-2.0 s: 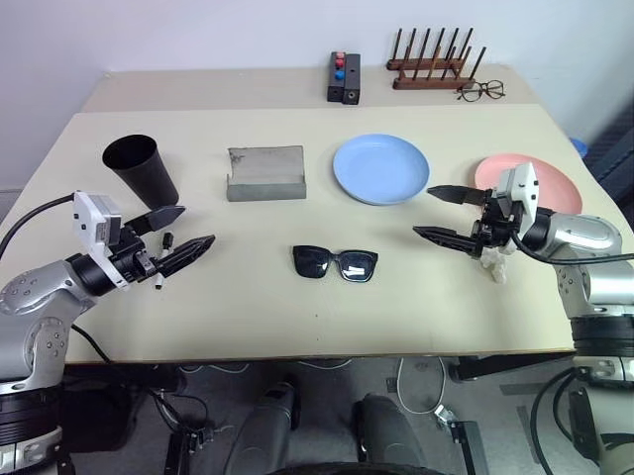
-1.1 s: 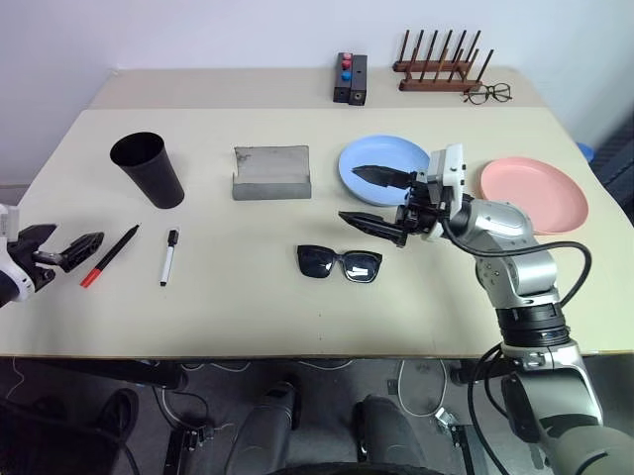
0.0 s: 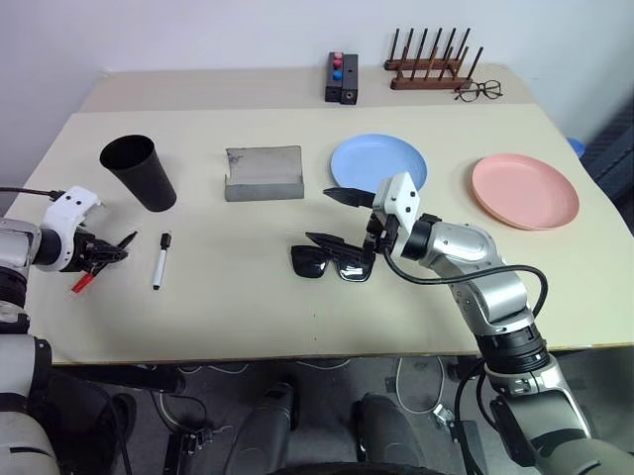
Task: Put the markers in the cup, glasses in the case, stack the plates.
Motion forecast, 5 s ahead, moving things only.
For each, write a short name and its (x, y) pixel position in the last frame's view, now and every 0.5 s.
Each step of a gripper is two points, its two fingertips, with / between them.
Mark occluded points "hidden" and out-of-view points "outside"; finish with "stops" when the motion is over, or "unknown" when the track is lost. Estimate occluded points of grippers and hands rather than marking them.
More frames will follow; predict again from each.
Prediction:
black marker with red cap: (104, 262) (93, 261) (106, 150) (86, 93) (90, 114) (99, 128) hidden hidden (130, 167) stops
left gripper: (118, 249)/(129, 254) (106, 246)/(111, 250) (108, 136)/(113, 140) (82, 76)/(88, 80) (83, 98)/(90, 101) (93, 117)/(100, 119) (75, 104)/(125, 111) (120, 149)/(154, 155) (143, 192)/(167, 199) (156, 215)/(180, 225) (163, 231)/(178, 239)
right gripper: (323, 191)/(305, 233) (323, 191)/(306, 233) (325, 184)/(308, 225) (331, 170)/(313, 210) (340, 160)/(320, 199) (341, 160)/(320, 199) (340, 160)/(319, 199) (333, 164)/(313, 202) (333, 172)/(315, 211) (337, 181)/(322, 222) (340, 183)/(324, 225)

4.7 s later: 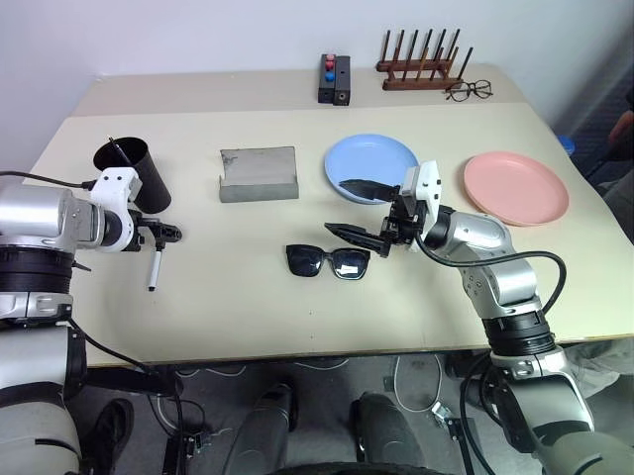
white marker with black cap: (160, 261) (158, 263) (178, 227) (140, 145) (93, 103) (101, 123) hidden hidden hidden hidden hidden
left gripper: (160, 225)/(182, 236) (165, 236)/(176, 242) (188, 200)/(193, 204) (137, 111)/(143, 115) (77, 66)/(85, 69) (77, 98)/(99, 99) (106, 95)/(149, 105) (193, 105)/(230, 131) (252, 175)/(272, 196) (260, 186)/(265, 190) (248, 170)/(255, 178)
right gripper: (339, 183)/(324, 225) (340, 184)/(325, 225) (343, 182)/(327, 222) (346, 172)/(329, 212) (345, 166)/(328, 205) (344, 170)/(327, 209) (345, 171)/(328, 210) (348, 174)/(330, 212) (356, 178)/(335, 214) stops

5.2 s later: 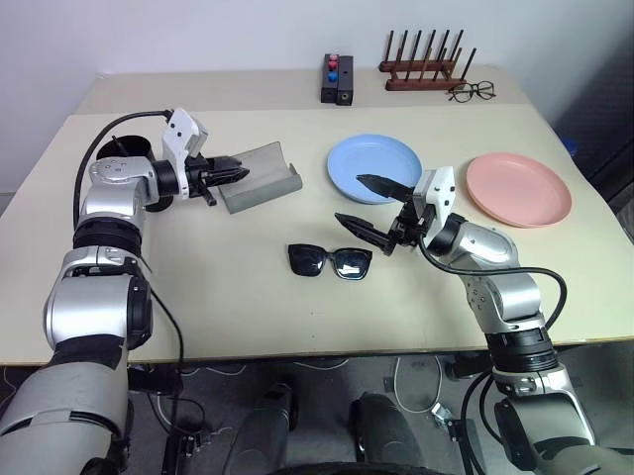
gray glasses case: (257, 178) (257, 178) (254, 184) (262, 188) (216, 215) (207, 245) (216, 251) (224, 242) stops
left gripper: (242, 162)/(250, 171) (250, 170)/(276, 192) (263, 192)/(267, 196) (267, 201)/(271, 206) (216, 231)/(220, 236) (202, 263)/(205, 269) (211, 271)/(214, 277) (221, 262)/(224, 268) (239, 238)/(235, 274) (296, 201)/(294, 239) (334, 235)/(328, 271)
right gripper: (356, 177)/(334, 214) (356, 178)/(335, 216) (356, 179)/(335, 217) (356, 181)/(335, 219) (354, 183)/(333, 222) (352, 185)/(333, 223) (352, 185)/(333, 223) (353, 185)/(333, 223) (357, 188)/(338, 226) (378, 207)/(364, 247) (398, 212)/(383, 252)

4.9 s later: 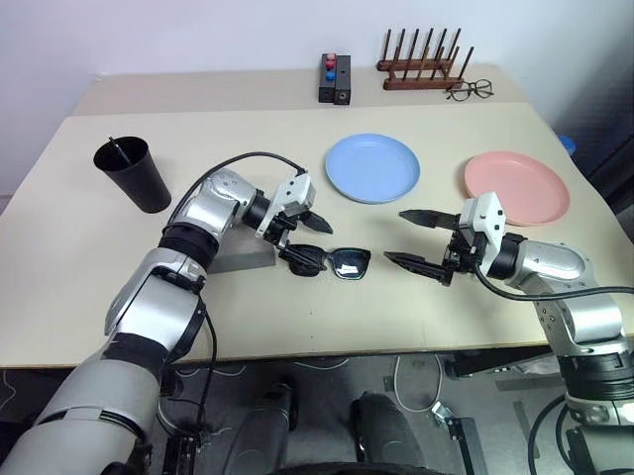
gray glasses case: (228, 239) (228, 239) (228, 239) (228, 239) (228, 239) (228, 239) (228, 241) (228, 247) (227, 254) (227, 261) (226, 263)
black sunglasses: (330, 262) (330, 261) (335, 257) (339, 241) (286, 231) (231, 228) (227, 242) (225, 253) (226, 262) (227, 268) (227, 268)
left gripper: (333, 233)/(327, 269) (339, 243)/(333, 279) (340, 247)/(337, 261) (343, 236)/(341, 243) (291, 224)/(290, 232) (238, 221)/(238, 229) (234, 238)/(235, 245) (232, 250)/(233, 258) (236, 236)/(237, 254) (243, 205)/(245, 237) (242, 203)/(243, 222)
right gripper: (398, 214)/(383, 253) (397, 206)/(379, 244) (397, 201)/(378, 240) (399, 201)/(378, 239) (395, 201)/(375, 238) (389, 200)/(370, 237) (384, 195)/(365, 233) stops

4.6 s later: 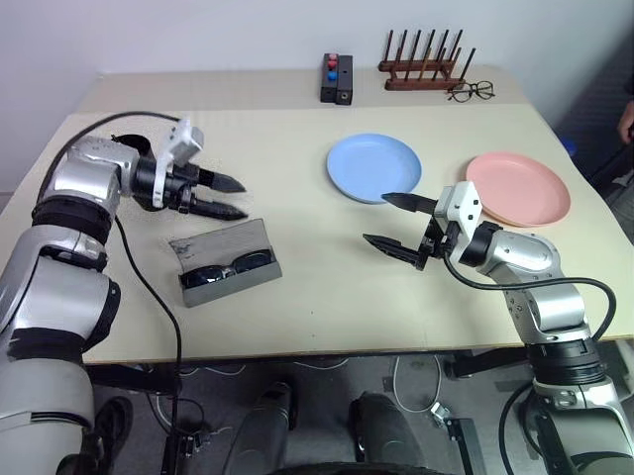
gray glasses case: (226, 262) (226, 263) (227, 265) (228, 272) (230, 278) stops
pink plate: (518, 189) (518, 189) (518, 189) (518, 189) (518, 189) (518, 189) (524, 187) (452, 130) (384, 146) (374, 163) (374, 165)
left gripper: (247, 190)/(249, 216) (241, 206)/(242, 224) (235, 223)/(235, 231) (236, 239)/(237, 244) (244, 180)/(246, 191) (269, 159)/(280, 186) (273, 163)/(286, 192) (252, 162)/(273, 187) (236, 162)/(262, 188) (234, 165)/(259, 190) (276, 199)/(289, 235)
right gripper: (381, 196)/(363, 235) (379, 197)/(361, 236) (377, 198)/(359, 237) (377, 198)/(359, 237) (389, 185)/(368, 219) (468, 186)/(448, 204) (481, 189)/(472, 197) (419, 146)/(413, 152) (365, 165)/(359, 171) (372, 156)/(342, 177) (438, 200)/(413, 229)

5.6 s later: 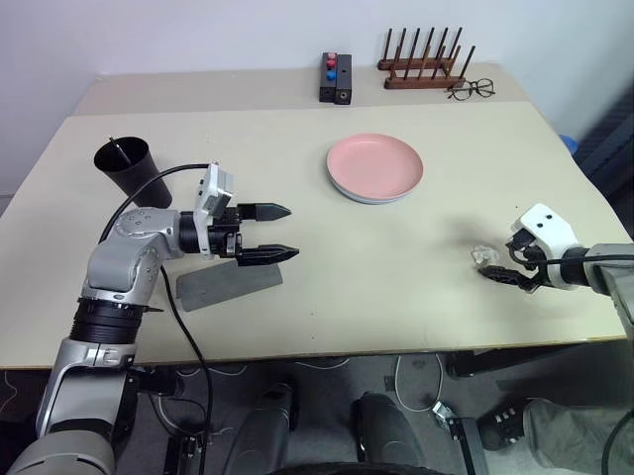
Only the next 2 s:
crumpled white tissue: (486, 259) (469, 230) (397, 167) (387, 177) (387, 177)
left gripper: (291, 212)/(299, 251) (285, 200)/(300, 235) (255, 176)/(281, 204) (231, 181)/(256, 213) (218, 199)/(232, 238)
right gripper: (506, 243)/(477, 270) (478, 226)/(474, 230) (403, 167)/(397, 171) (420, 125)/(394, 151) (430, 211)/(422, 253)

